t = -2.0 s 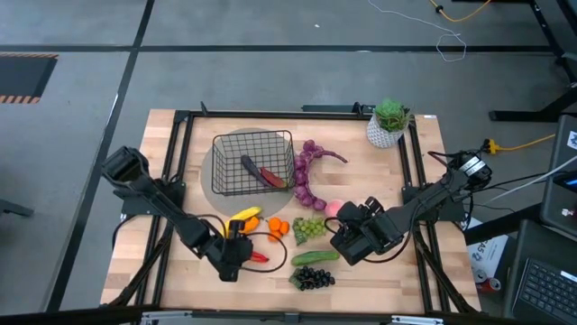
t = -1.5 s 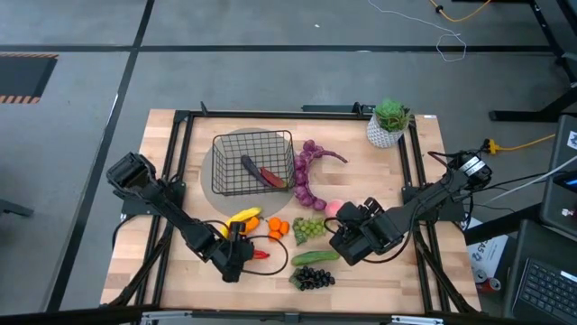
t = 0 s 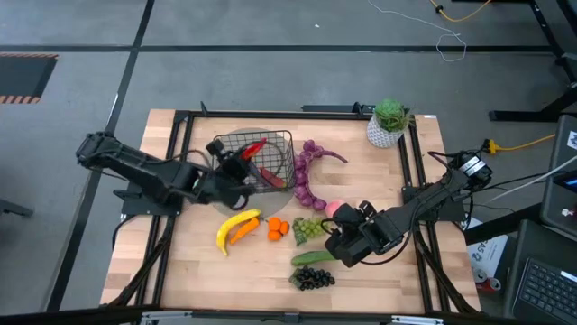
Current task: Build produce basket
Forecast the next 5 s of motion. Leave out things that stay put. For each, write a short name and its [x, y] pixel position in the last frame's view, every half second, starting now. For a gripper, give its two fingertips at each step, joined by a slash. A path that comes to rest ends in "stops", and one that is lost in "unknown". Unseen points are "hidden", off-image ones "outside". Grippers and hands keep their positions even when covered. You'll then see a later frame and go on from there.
red chili pepper: [252, 150] [248, 163] [244, 177] [241, 188] stops
orange carrot: [244, 229] [244, 229] [244, 229] [244, 229] [244, 229] [244, 229] [244, 229] [244, 229] [245, 230] [255, 237] [257, 228]
robot's left gripper: [250, 150]/[253, 155] [252, 151]/[258, 159] [247, 164]/[254, 173] [244, 210]/[247, 221] [220, 223]/[226, 233] [229, 233]/[234, 244] [238, 228]/[244, 239] [243, 228]/[248, 238] [244, 233]/[246, 236] [251, 245]/[252, 247] [268, 234]/[269, 237]

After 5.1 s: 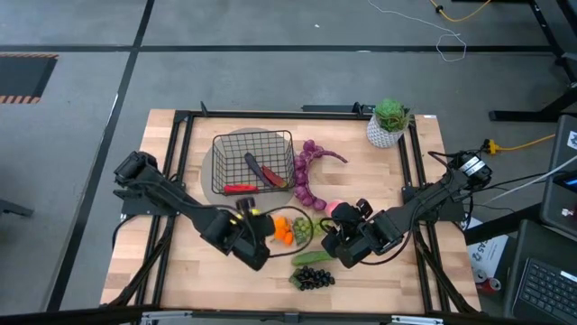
red chili pepper: [241, 188] [241, 188] [241, 188] [241, 188] [240, 189] [235, 210] [235, 215] [236, 214] [236, 214] [230, 205] [229, 190]
orange carrot: [257, 226] [253, 172] [243, 164] [239, 164] [232, 168] [226, 188] [226, 193] [226, 194] [226, 194] [226, 185] [228, 169]
black wire basket: [253, 162] [253, 162] [253, 162] [253, 162] [253, 162] [247, 181] [245, 185] [245, 185] [245, 185] [243, 178] [244, 164]
round gray mat: [250, 173] [250, 173] [250, 173] [250, 173] [250, 173] [246, 185] [245, 188] [245, 188] [245, 188] [245, 183] [247, 171]
dark purple eggplant: [257, 170] [257, 170] [257, 170] [257, 170] [255, 170] [247, 188] [245, 192] [245, 192] [245, 192] [244, 186] [245, 173]
reddish sweet potato: [273, 177] [273, 177] [273, 177] [273, 177] [273, 178] [267, 195] [266, 199] [265, 199] [265, 199] [263, 195] [262, 183]
robot's left gripper: [267, 223]/[268, 226] [246, 168]/[247, 171] [231, 145]/[232, 147] [228, 144]/[234, 152] [229, 155]/[235, 165] [224, 193]/[230, 204] [227, 188]/[234, 199] [245, 230]/[247, 244] [237, 238]/[240, 252] [229, 220]/[231, 232] [243, 200]/[246, 211]

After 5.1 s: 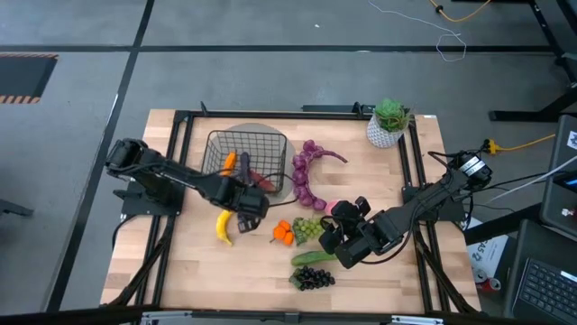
robot's left gripper: [250, 199]/[253, 211] [264, 191]/[267, 202] [266, 202]/[269, 214] [237, 225]/[240, 237] [218, 228]/[226, 237] [217, 226]/[225, 234] [217, 227]/[226, 233] [218, 226]/[228, 231] [219, 226]/[229, 231] [214, 232]/[224, 237] [213, 233]/[223, 237]

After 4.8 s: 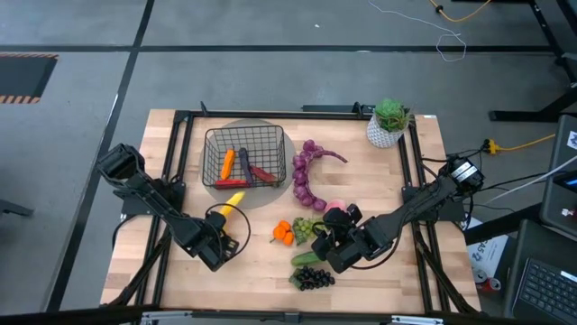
yellow banana: [225, 212] [218, 218] [216, 217] [216, 217] [217, 217] [218, 220] [222, 218] [238, 205] [254, 191] [252, 167] [246, 160]
robot's left gripper: [213, 233]/[223, 238] [208, 240]/[218, 245] [203, 252]/[213, 258] [200, 227]/[210, 233] [204, 216]/[213, 222] [209, 223]/[218, 229] [215, 230]/[221, 234] [241, 241]/[244, 246] [253, 193]/[256, 199] [237, 146]/[241, 151] [223, 137]/[230, 145]

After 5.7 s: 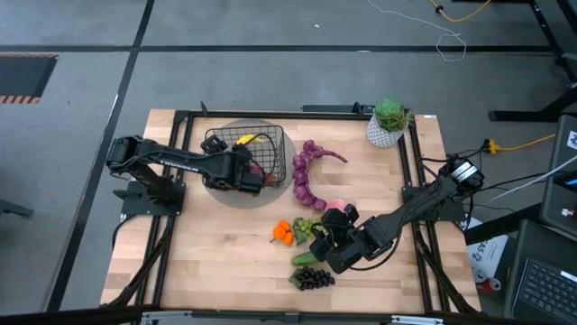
green cucumber: [316, 257] [316, 257] [316, 257] [316, 257] [316, 257] [316, 252] [311, 244] [299, 226] [287, 199] [273, 177] [255, 164]
robot's left gripper: [224, 144]/[233, 154] [224, 175]/[232, 186] [221, 198]/[227, 210] [219, 208]/[224, 222] [219, 209]/[224, 222] [219, 209]/[224, 222] [219, 209]/[224, 222] [219, 209]/[224, 222] [222, 208]/[227, 222] [222, 199]/[226, 213] [219, 192]/[224, 206]
robot's right gripper: [312, 229]/[321, 219] [311, 230]/[320, 220] [305, 232]/[315, 223] [314, 263]/[320, 251] [317, 267]/[321, 254] [315, 261]/[320, 250] [312, 253]/[315, 248] [301, 234]/[305, 229] [286, 201]/[291, 196] [274, 182]/[278, 177] [255, 167]/[258, 162]

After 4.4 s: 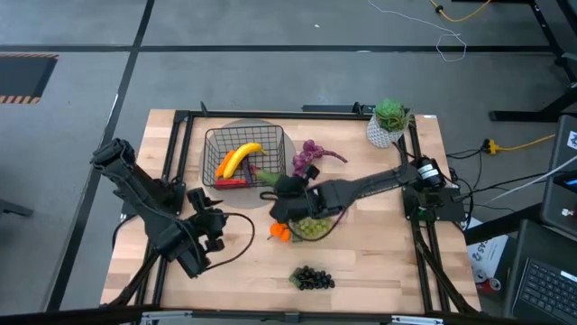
green cucumber: [278, 181] [255, 165] [253, 157] [253, 152] [252, 150] [252, 149] [250, 150] [253, 155] [259, 163] stops
robot's left gripper: [222, 199]/[227, 213] [220, 194]/[224, 207] [221, 196]/[225, 210] [230, 215]/[226, 229] [229, 218]/[221, 231] [233, 209]/[228, 222] [235, 198]/[232, 211] stops
robot's right gripper: [280, 185]/[284, 180] [255, 171]/[258, 165] [255, 162]/[259, 157] [254, 156]/[257, 151] [253, 154]/[256, 149] [252, 153]/[255, 149] [252, 153]/[256, 148] [252, 154]/[257, 144] [259, 150]/[267, 138] [305, 185]/[311, 171] [326, 242]/[330, 222]

